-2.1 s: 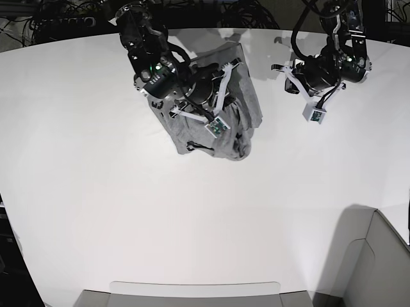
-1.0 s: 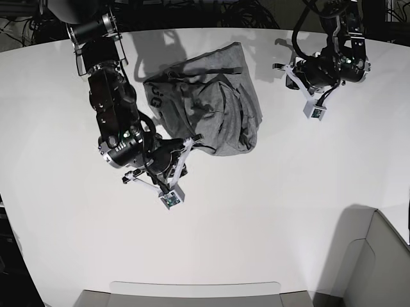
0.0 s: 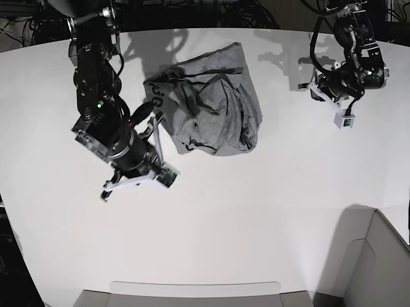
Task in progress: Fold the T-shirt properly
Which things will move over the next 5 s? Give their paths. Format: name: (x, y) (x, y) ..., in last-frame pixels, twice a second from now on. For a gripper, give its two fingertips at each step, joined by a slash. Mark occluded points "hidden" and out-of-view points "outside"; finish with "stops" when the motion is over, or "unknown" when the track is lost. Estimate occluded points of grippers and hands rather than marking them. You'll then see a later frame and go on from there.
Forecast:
grey printed T-shirt: (211, 100) (211, 100) (212, 99) (212, 99) (212, 98) (210, 98) (210, 95) (209, 92) (212, 92) (221, 90) (229, 89)
robot's left gripper: (310, 92)/(308, 92) (305, 98)/(304, 98) (306, 100)/(304, 100) (306, 100)/(304, 100) (306, 106)/(305, 106) (306, 107)/(305, 107) (307, 109)/(305, 109) (305, 113)/(303, 113) stops
robot's right gripper: (151, 173)/(150, 173) (207, 153)/(207, 154) (201, 125)/(201, 125) (207, 81)/(207, 81) (214, 66)/(214, 66) (193, 127)/(193, 127) (235, 67)/(235, 67) (222, 116)/(222, 116) (219, 106)/(219, 106) (266, 106)/(266, 106) (277, 135)/(276, 135)

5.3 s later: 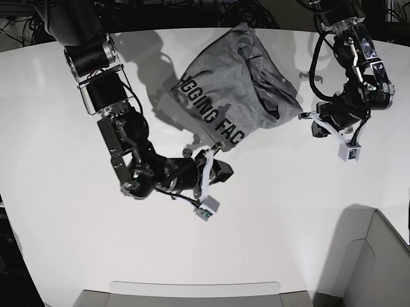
grey printed T-shirt: (234, 88) (234, 88) (234, 88) (235, 88) (235, 88) (239, 89) (247, 91) (255, 93) (252, 93) (255, 102) (257, 111)
robot's left gripper: (312, 127)/(310, 127) (261, 113)/(261, 113) (257, 82)/(257, 82) (316, 106)/(315, 106) (291, 99)/(290, 98) (262, 85)/(262, 85) (263, 93)/(263, 93) (276, 134)/(276, 134) (256, 83)/(256, 83) (256, 63)/(256, 62) (304, 129)/(304, 129)
robot's right gripper: (226, 173)/(226, 173) (179, 150)/(179, 150) (189, 128)/(189, 128) (191, 122)/(191, 122) (192, 122)/(192, 122) (204, 112)/(204, 112) (203, 87)/(203, 87) (198, 115)/(197, 115) (179, 134)/(179, 134) (206, 117)/(206, 117) (217, 90)/(216, 90)

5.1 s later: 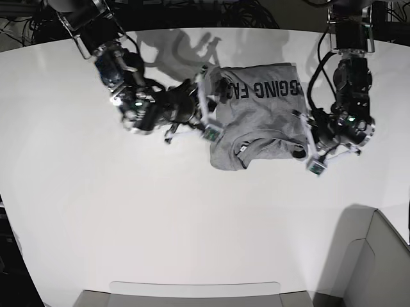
grey printed T-shirt: (258, 113) (259, 128) (272, 143) (328, 155) (365, 146) (362, 143) (359, 140) stops
robot's left gripper: (311, 134)/(310, 133) (255, 114)/(254, 114) (255, 109)/(255, 109) (326, 122)/(326, 122) (347, 131)/(347, 131) (350, 167)/(349, 167) (327, 150)/(327, 149) (334, 123)/(333, 123) (331, 89)/(331, 89) (349, 71)/(349, 71) (352, 50)/(351, 50)
robot's right gripper: (209, 107)/(209, 107) (123, 143)/(123, 143) (115, 129)/(115, 129) (116, 127)/(116, 127) (115, 141)/(115, 141) (114, 144)/(113, 144) (106, 151)/(106, 151) (107, 128)/(107, 128) (102, 101)/(102, 102) (103, 99)/(103, 99) (106, 69)/(106, 70)

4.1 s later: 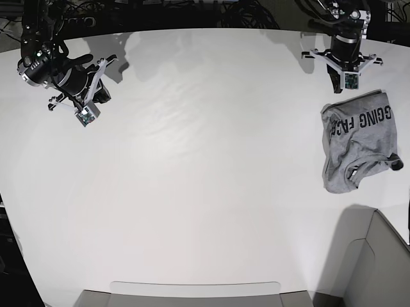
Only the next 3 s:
robot's left gripper: (329, 85)/(329, 85) (351, 68)/(351, 68) (351, 45)/(351, 45) (357, 18)/(356, 18) outside outside outside
robot's right gripper: (103, 100)/(103, 100) (103, 95)/(103, 95) (109, 64)/(109, 64) (107, 20)/(106, 20) outside outside outside

